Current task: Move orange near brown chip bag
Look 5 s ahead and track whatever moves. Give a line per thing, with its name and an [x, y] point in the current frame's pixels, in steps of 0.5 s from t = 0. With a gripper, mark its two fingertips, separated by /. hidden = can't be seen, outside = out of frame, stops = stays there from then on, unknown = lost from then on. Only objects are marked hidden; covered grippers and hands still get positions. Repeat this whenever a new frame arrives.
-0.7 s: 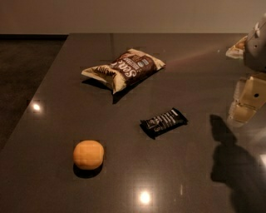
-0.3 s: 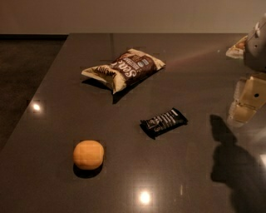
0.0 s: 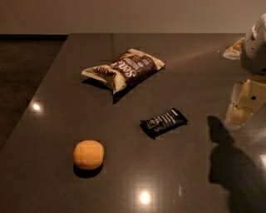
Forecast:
orange: [89, 155] [89, 155] [89, 155] [89, 155] [89, 155] [89, 155] [89, 155] [90, 152] [94, 143] [104, 125] [122, 101]
robot gripper: [230, 126]/[224, 56] [203, 140]/[194, 70] [178, 154]/[168, 82] [153, 167]/[145, 94] [130, 181]/[124, 106] [110, 190]/[105, 114] [97, 191]/[93, 120] [92, 182]/[88, 123] [94, 166]/[91, 124] [103, 141]/[101, 114] [121, 115]/[121, 93]

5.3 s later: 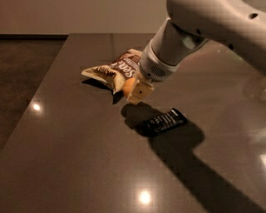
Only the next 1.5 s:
orange: [134, 89] [142, 82] stops
robot gripper: [132, 102]/[133, 82] [140, 95]/[141, 76] stops

